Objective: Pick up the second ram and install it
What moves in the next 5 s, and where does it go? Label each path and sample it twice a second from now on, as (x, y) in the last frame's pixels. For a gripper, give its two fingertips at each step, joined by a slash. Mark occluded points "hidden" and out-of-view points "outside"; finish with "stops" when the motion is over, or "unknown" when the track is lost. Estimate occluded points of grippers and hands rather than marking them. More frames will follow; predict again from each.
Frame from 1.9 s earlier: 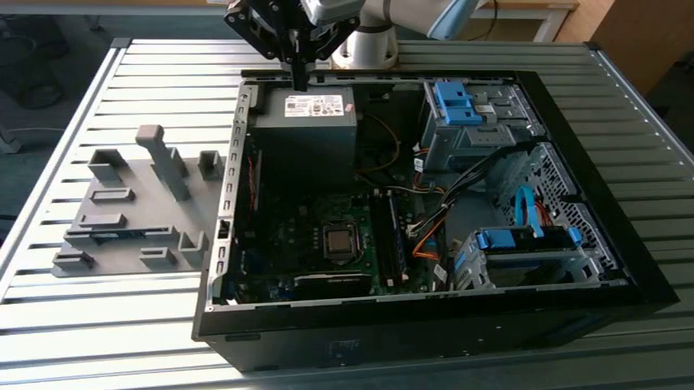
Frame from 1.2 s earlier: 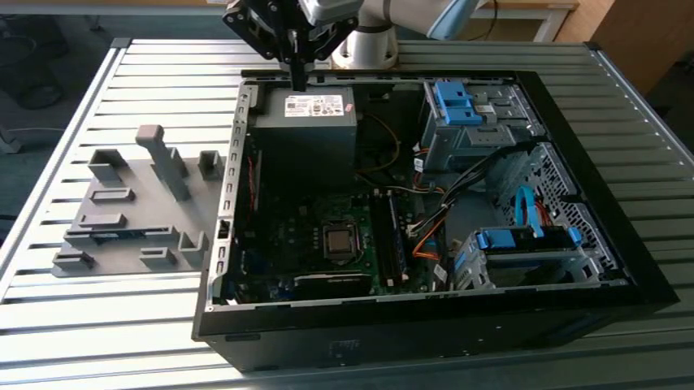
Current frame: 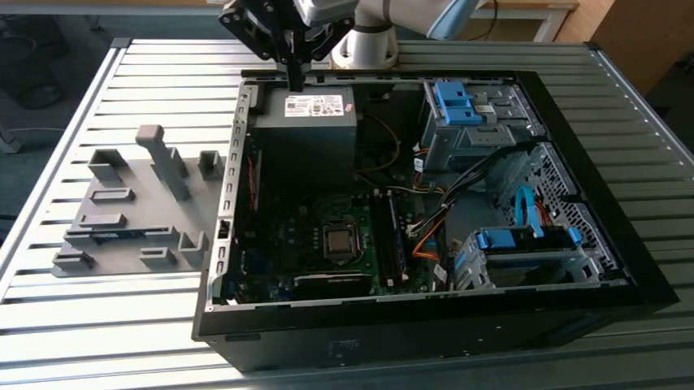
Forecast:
gripper: (299, 91)/(299, 91) (297, 91)/(297, 91) (295, 91)/(295, 91) (293, 91)/(292, 91) (291, 91)/(290, 91) (289, 92)/(289, 92) (288, 92)/(287, 92) stops

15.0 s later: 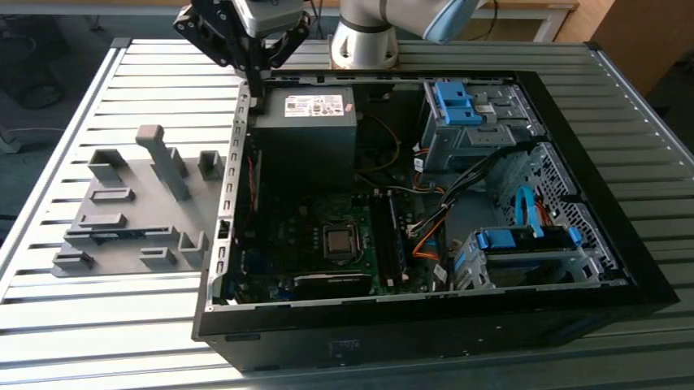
gripper: (261, 96)/(261, 96) (260, 97)/(259, 97) (259, 97)/(258, 97) (258, 97)/(257, 97) (256, 98)/(255, 98) (253, 98)/(252, 98) (251, 98)/(250, 98) (249, 98)/(249, 98) stops

